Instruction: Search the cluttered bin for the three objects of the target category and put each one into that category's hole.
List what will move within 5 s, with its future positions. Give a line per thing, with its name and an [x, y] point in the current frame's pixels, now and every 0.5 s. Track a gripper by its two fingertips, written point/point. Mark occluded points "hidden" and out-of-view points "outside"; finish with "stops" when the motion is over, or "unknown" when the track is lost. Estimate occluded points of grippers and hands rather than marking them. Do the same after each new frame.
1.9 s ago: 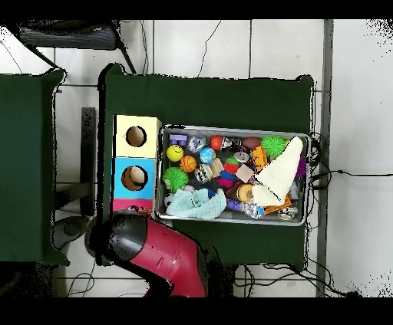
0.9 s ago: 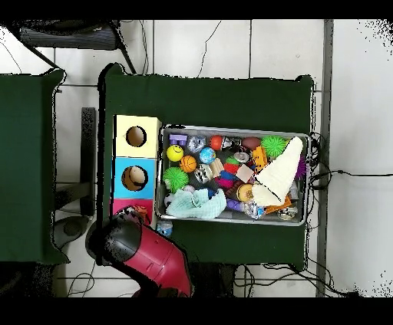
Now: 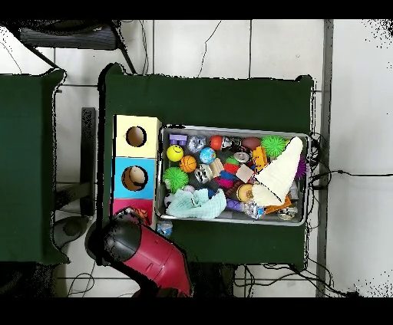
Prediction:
robot gripper: [132, 213]/[138, 224] [134, 213]/[140, 224] [137, 213]/[143, 223] [140, 212]/[147, 222] [138, 211]/[144, 222] [138, 209]/[146, 225] [141, 210]/[148, 229] [146, 211]/[154, 230] [160, 215]/[168, 233] [160, 218]/[167, 236] [152, 225]/[159, 242]

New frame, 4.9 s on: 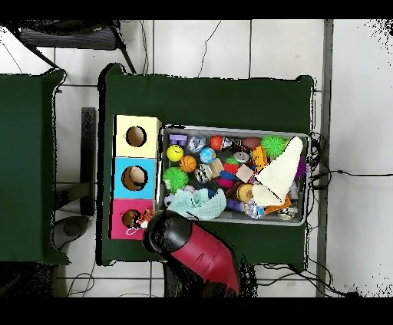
robot gripper: [153, 223]/[160, 241] [150, 228]/[158, 245] [148, 231]/[156, 248] [146, 232]/[153, 249] [142, 235]/[149, 252] [139, 240]/[147, 257] [139, 244]/[146, 261] [137, 246]/[144, 263] [132, 247]/[140, 264] [124, 252]/[131, 270] [122, 256]/[130, 273]

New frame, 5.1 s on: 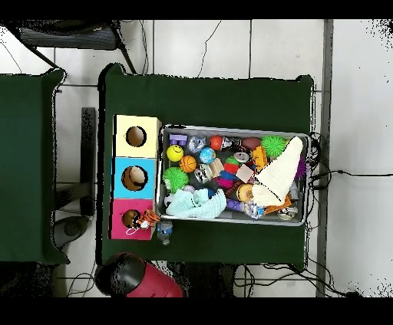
orange striped toy tiger: [145, 218] [145, 218] [145, 218] [145, 218] [145, 218] [145, 218] [145, 218] [145, 218] [145, 218] [143, 215] [139, 206]
red plastic cup: hidden hidden hidden hidden hidden [1, 151] [1, 164] [3, 170] stops
robot gripper: [123, 256]/[130, 273] [128, 251]/[135, 268] [131, 247]/[138, 264] [134, 244]/[141, 262] [132, 243]/[140, 260] [132, 241]/[139, 259] [132, 240]/[140, 257] [135, 239]/[140, 251] [137, 237]/[141, 245] [134, 227]/[138, 232] [133, 217]/[136, 223]

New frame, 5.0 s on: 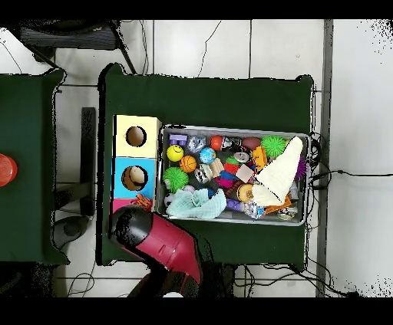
red plastic cup: [3, 170] [3, 170] [3, 170] [3, 170] [3, 170] [3, 170] [3, 170] [3, 170] [2, 185] [1, 207] [1, 207]
purple plastic bowl: hidden hidden hidden hidden hidden hidden hidden hidden [2, 142] [2, 144] [3, 150]
robot gripper: [133, 217]/[136, 223] [132, 215]/[135, 221] [132, 214]/[135, 220] [133, 215]/[136, 220] [134, 217]/[137, 223] [137, 215]/[140, 220] [138, 208]/[141, 213] [148, 196]/[151, 202] [154, 187]/[157, 193] [151, 187]/[154, 192] [143, 188]/[146, 193]

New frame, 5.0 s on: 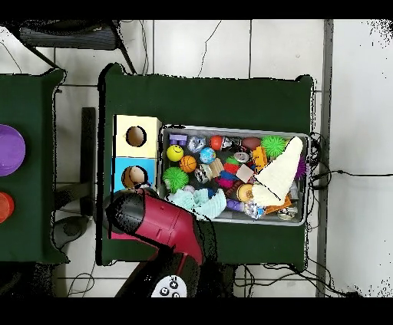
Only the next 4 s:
robot gripper: [143, 188]/[146, 193] [139, 189]/[142, 194] [138, 190]/[141, 196] [137, 193]/[140, 199] [135, 201]/[138, 206] [132, 204]/[135, 210] [128, 206]/[132, 212] stops

